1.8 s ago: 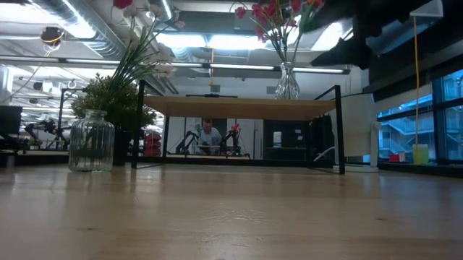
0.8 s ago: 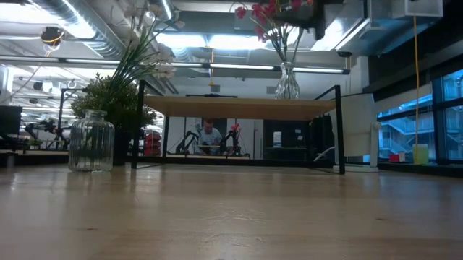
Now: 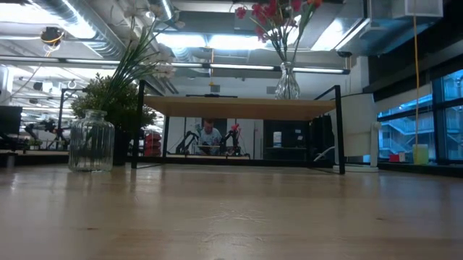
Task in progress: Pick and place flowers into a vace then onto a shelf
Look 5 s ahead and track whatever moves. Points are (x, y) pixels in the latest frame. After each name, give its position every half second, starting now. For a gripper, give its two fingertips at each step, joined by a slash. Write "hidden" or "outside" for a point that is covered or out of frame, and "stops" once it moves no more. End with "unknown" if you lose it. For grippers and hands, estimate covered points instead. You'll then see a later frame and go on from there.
pink tulip: hidden hidden (174, 9) (183, 8) (193, 5) (191, 5) (192, 5) (196, 5) (180, 11) (149, 11) (113, 18)
robot's right gripper: outside outside outside outside outside outside outside outside outside (230, 13)/(243, 26) (268, 15)/(279, 27)

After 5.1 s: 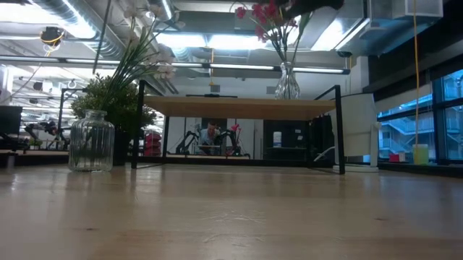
pink tulip: (106, 20) (106, 27) (108, 38) (106, 53) (106, 58) (113, 69) (123, 79) (127, 82) stops
robot's left gripper: outside outside outside (121, 25)/(122, 25) (120, 31)/(121, 29) (118, 36)/(120, 30) (106, 45)/(105, 35) (90, 75)/(84, 70) (86, 97)/(83, 94) (92, 106)/(92, 103) (100, 112)/(106, 109)
robot's right gripper: (274, 7)/(284, 20) outside/(289, 14) stops

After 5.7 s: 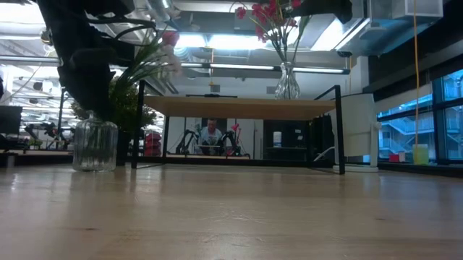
pink tulip: (131, 81) (136, 71) (146, 61) (176, 51) (206, 40) (208, 39) stops
ribbed glass jar vase: (95, 142) (98, 129) (108, 116) (148, 98) (187, 80) (192, 83) (191, 84) (189, 84) stops
white flower bunch: (135, 66) (139, 57) (148, 48) (176, 40) (205, 32) (211, 34) (212, 36) (211, 36) stops
robot's left gripper: (100, 124)/(105, 123) (100, 123)/(104, 123) (123, 83)/(125, 76) (174, 25)/(177, 15) (195, 56)/(198, 51) (190, 69)/(193, 66) (193, 74)/(197, 72) (192, 75)/(196, 72) (187, 70)/(192, 66) (184, 69)/(188, 66) (174, 67)/(177, 65)

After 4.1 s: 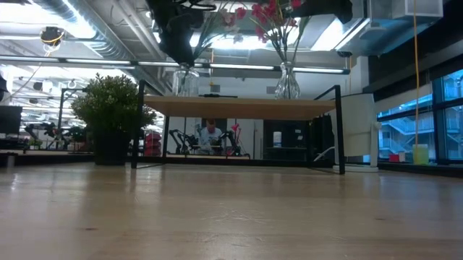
robot's left gripper: (187, 69)/(192, 66) (180, 70)/(184, 67) (172, 66)/(175, 64) (171, 76)/(172, 76) (171, 74)/(172, 74) (177, 12)/(177, 8) (157, 1)/outside (129, 14)/(128, 10) (114, 20)/(113, 16) (122, 32)/(121, 29) (128, 55)/(127, 51)
robot's right gripper: outside/(290, 16) outside/(291, 17) (286, 1)/(292, 20) (286, 1)/(293, 20) (286, 2)/(293, 20) (290, 3)/(290, 26) outside/(322, 16) (348, 3)/(336, 28) outside/(355, 24) (392, 1)/(367, 26) outside/(369, 23)

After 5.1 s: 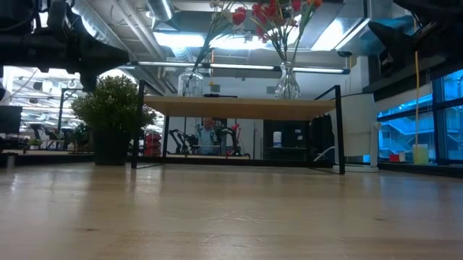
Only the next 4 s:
robot's left gripper: (128, 58)/(128, 55) (130, 72)/(129, 69) stops
robot's right gripper: outside/(369, 24) (386, 21)/(364, 44) (361, 65)/(352, 80) (370, 52)/(359, 68) stops

